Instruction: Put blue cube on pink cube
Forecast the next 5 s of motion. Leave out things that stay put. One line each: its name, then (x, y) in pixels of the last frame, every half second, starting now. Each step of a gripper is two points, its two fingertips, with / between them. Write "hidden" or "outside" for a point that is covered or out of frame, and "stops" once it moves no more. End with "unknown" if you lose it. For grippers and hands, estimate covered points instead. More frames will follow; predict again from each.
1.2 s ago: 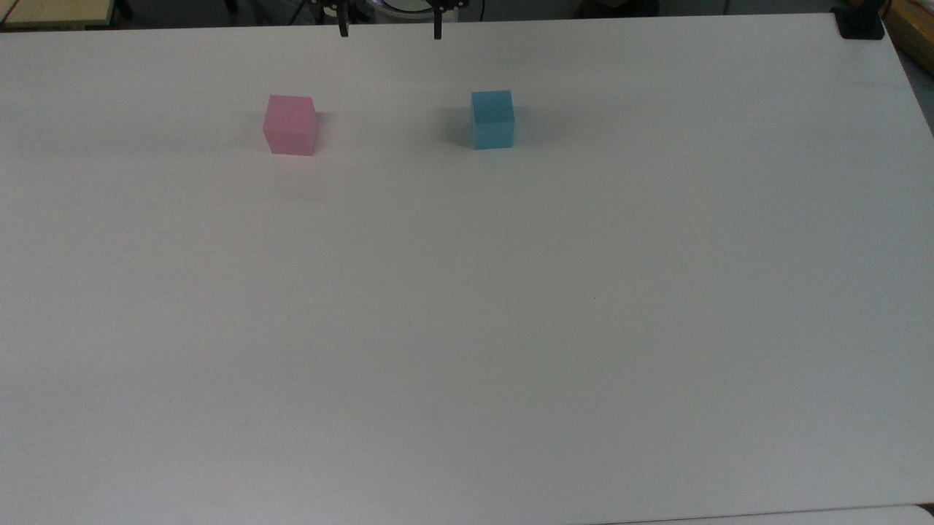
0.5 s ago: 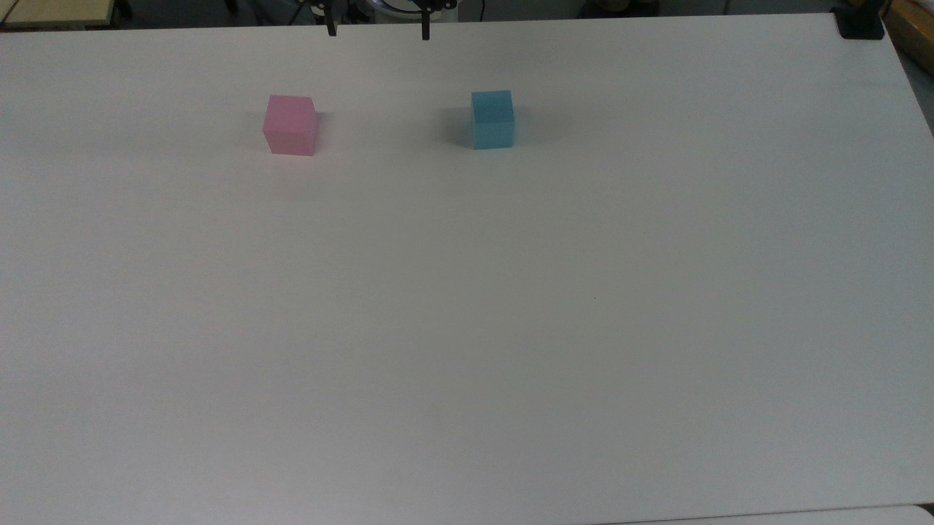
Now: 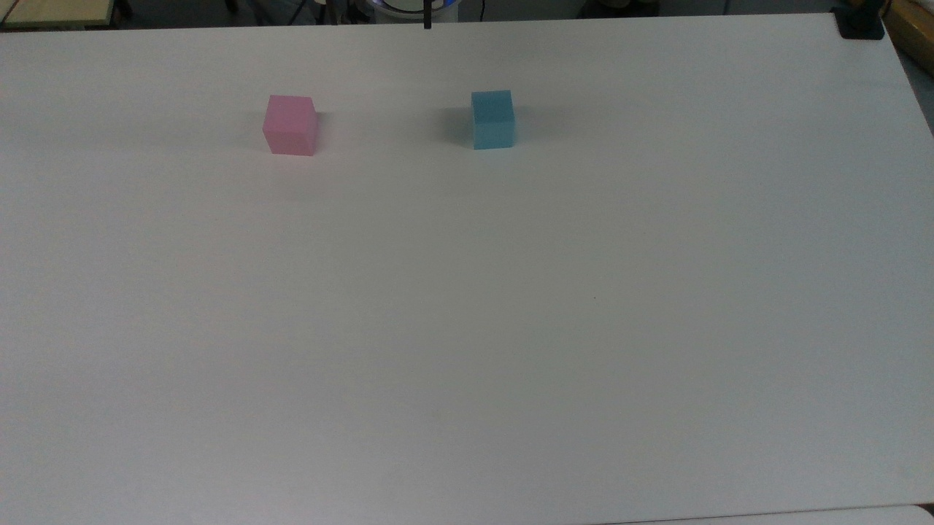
blue cube: (493, 120) (493, 120) (493, 120) (493, 120) (493, 120) (493, 120) (493, 120) (493, 115) (492, 110) (497, 65) (453, 64)
gripper: (338, 23)/(422, 25) outside outside (469, 18)/(538, 14) (468, 79)/(530, 75) (465, 106)/(523, 103) (463, 126)/(516, 123) (470, 132)/(505, 130) (470, 124)/(505, 121) (471, 71)/(512, 70) (429, 70)/(472, 71)

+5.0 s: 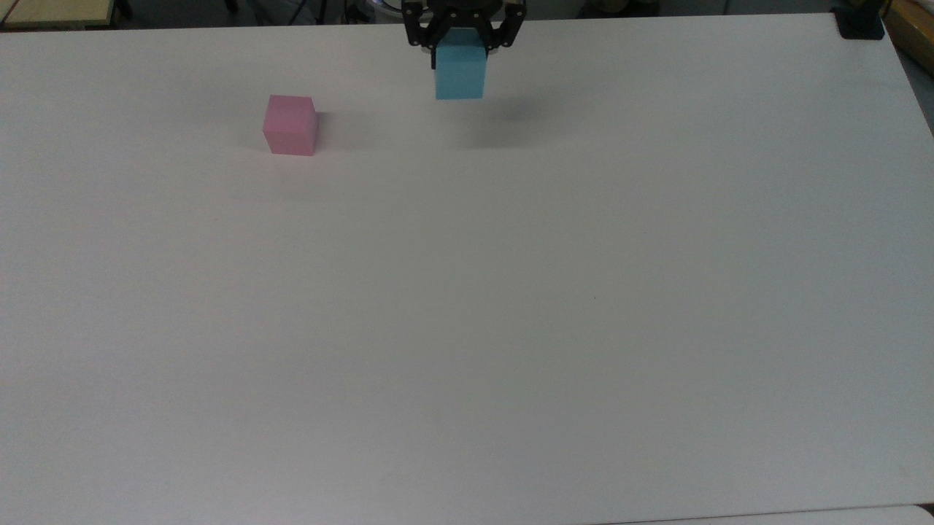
blue cube: (461, 64) (354, 61) (296, 56) (275, 67) (281, 92) (284, 97) stops
gripper: (435, 70)/(477, 71) (339, 69)/(382, 71) (274, 63)/(317, 65) (255, 77)/(296, 81) (264, 101)/(303, 104) (266, 106)/(305, 109) (253, 101)/(313, 106) (243, 74)/(308, 78) (287, 36)/(363, 37) (331, 15)/(412, 13) (339, 21)/(424, 19)

